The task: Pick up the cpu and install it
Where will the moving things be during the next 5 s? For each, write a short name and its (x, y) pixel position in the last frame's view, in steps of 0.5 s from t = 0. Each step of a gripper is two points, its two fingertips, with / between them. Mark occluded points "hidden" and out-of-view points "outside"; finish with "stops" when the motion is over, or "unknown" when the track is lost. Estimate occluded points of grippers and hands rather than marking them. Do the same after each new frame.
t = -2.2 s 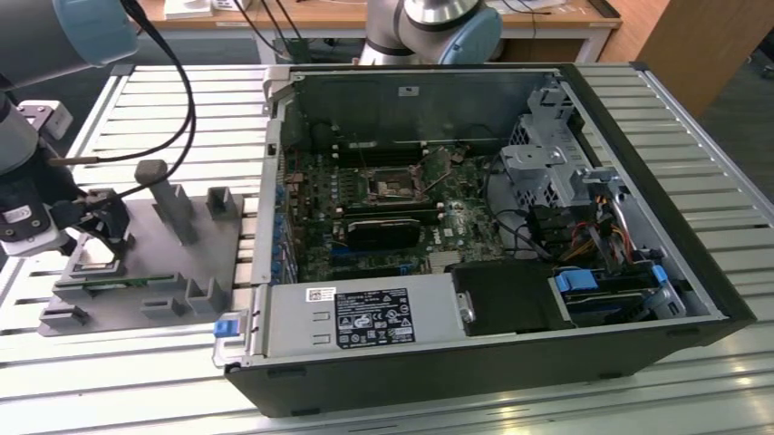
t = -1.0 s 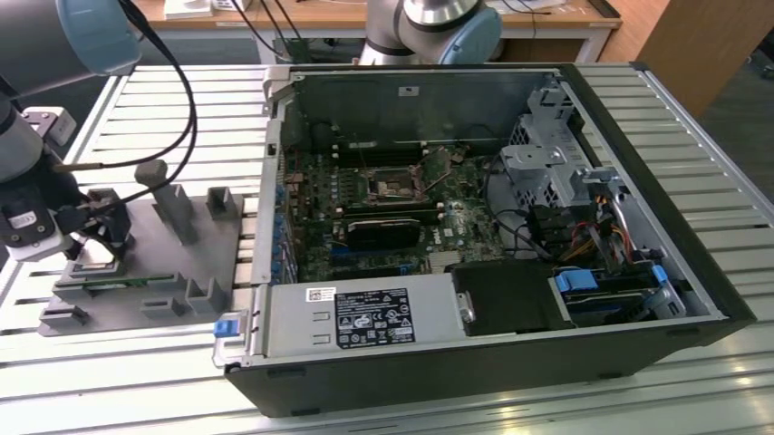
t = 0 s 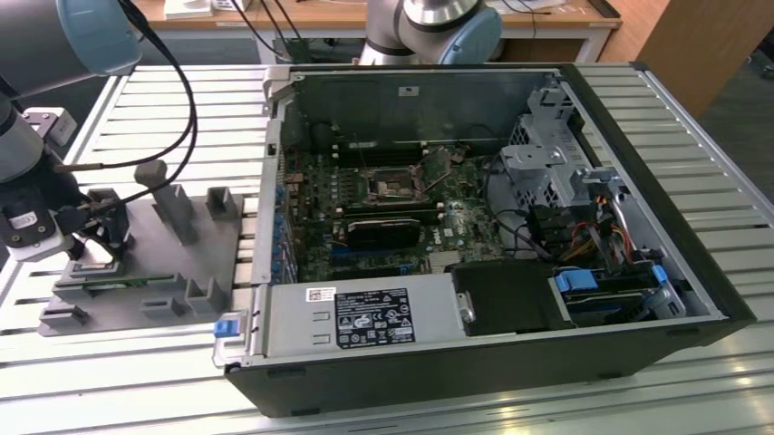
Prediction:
silver square CPU: (96, 255) (95, 254) (94, 253) (92, 251) (90, 249) (87, 247) (85, 244) stops
gripper: (118, 262)/(83, 263) (117, 262)/(82, 263) (116, 261)/(81, 261) (115, 259)/(79, 259) (113, 257)/(77, 258) (111, 255)/(75, 255) (109, 253)/(73, 253) stops

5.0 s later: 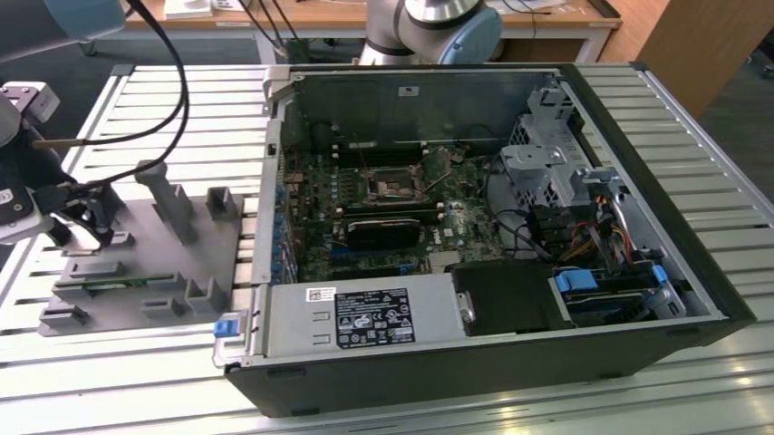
silver square CPU: (80, 240) (78, 238) (75, 236) (71, 232) (67, 229) (62, 224) (59, 221) (56, 218) (53, 215) (47, 209) (41, 203)
gripper: (106, 249)/(69, 250) (104, 247)/(67, 248) (102, 244)/(64, 245) (99, 242)/(61, 242) (95, 237)/(56, 237) (91, 232)/(51, 232) (87, 228)/(47, 228) (85, 225)/(44, 226) (81, 221)/(40, 222) (76, 215)/(34, 216) (71, 210)/(29, 211)

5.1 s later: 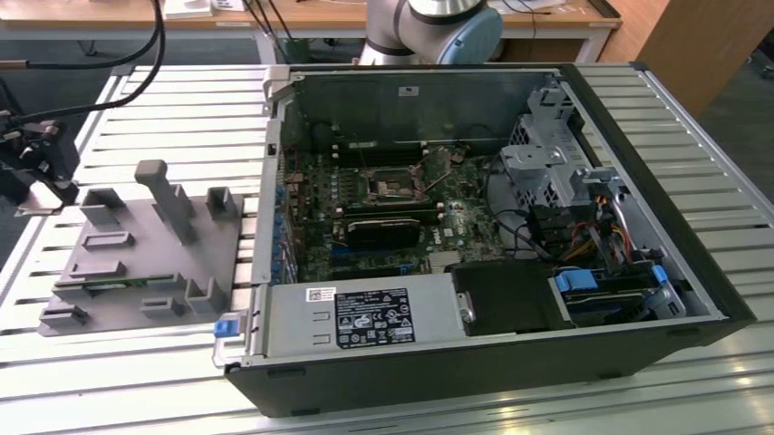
silver square CPU: (40, 202) (34, 196) (29, 192) (25, 187) (21, 183) (17, 178) (13, 173) (9, 169) (5, 163) (2, 160) (0, 156)
gripper: (70, 209)/(28, 210) (65, 204)/(22, 204) (60, 198)/(16, 199) (56, 193)/(10, 193) (51, 188)/(5, 188) (48, 185)/(2, 185) (45, 181)/outside (41, 177)/outside (38, 174)/outside (36, 171)/outside (32, 167)/outside

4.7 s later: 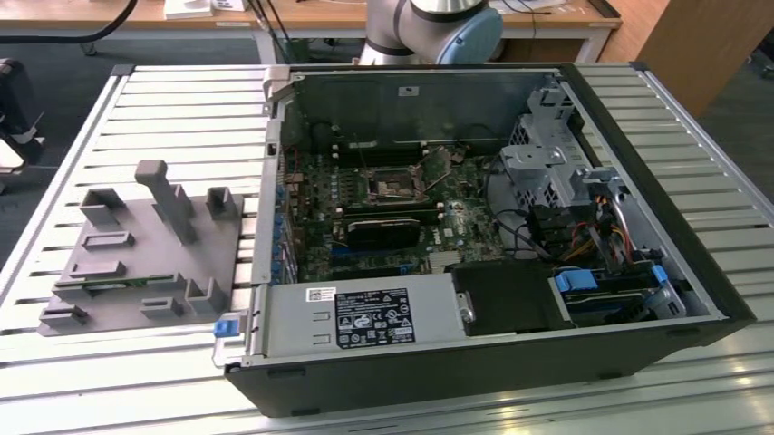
silver square CPU: (0, 158) (0, 154) (0, 149) (0, 145) hidden hidden hidden hidden hidden hidden (19, 116)
gripper: (34, 169)/outside (31, 165)/outside (27, 161)/outside (22, 155)/outside (11, 143)/outside (0, 131)/outside (6, 129)/outside (17, 129)/outside (29, 129)/outside (42, 128)/outside (54, 128)/(2, 127)

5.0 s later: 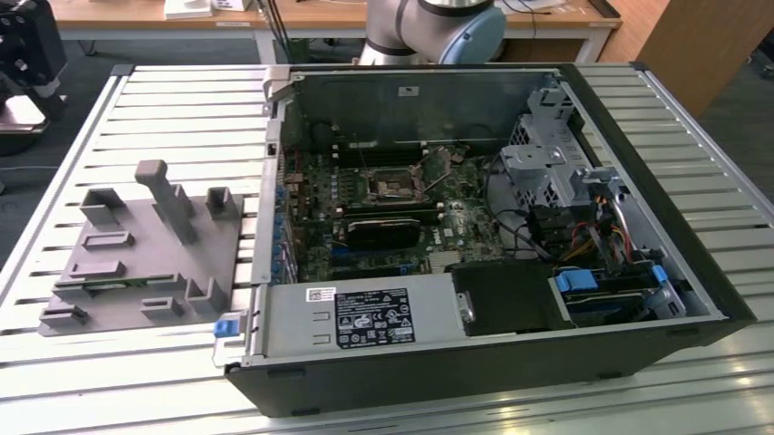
silver square CPU: (19, 116) (30, 116) (41, 115) (51, 114) (62, 114) (70, 114) (78, 113) (86, 112) (102, 112) (119, 111) (134, 110)
gripper: (54, 128)/(2, 127) (67, 127)/(15, 127) (79, 127)/(26, 127) (88, 126)/(37, 126) (98, 126)/(46, 126) (105, 126)/(54, 125) (113, 125)/(61, 125) (120, 125)/(69, 125) (133, 125)/(82, 124) (151, 124)/(101, 123) (166, 123)/(116, 122)

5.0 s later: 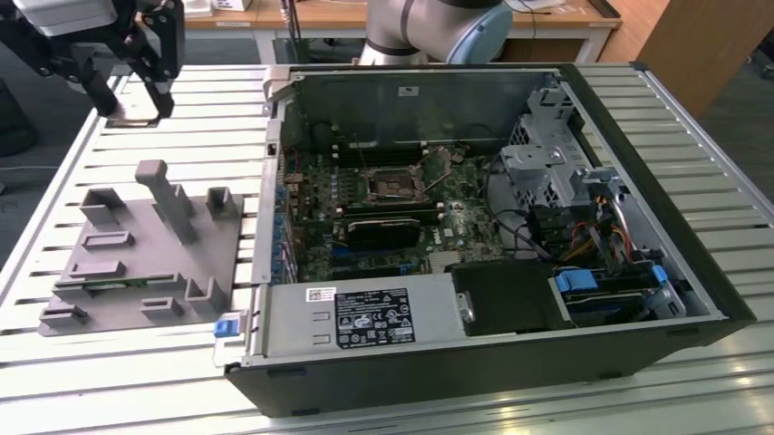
silver square CPU: (134, 110) (146, 109) (158, 108) (169, 107) (179, 106) (190, 106) (201, 105) (210, 104) (219, 103) (229, 102) (238, 101)
gripper: (166, 123)/(116, 122) (178, 122)/(128, 121) (188, 121)/(139, 120) (199, 120)/(150, 120) (209, 119)/(161, 119) (220, 118)/(172, 118) (230, 117)/(182, 117) (239, 116)/(191, 116) (248, 116)/(201, 115) (257, 115)/(210, 115) (265, 114)/(218, 114)

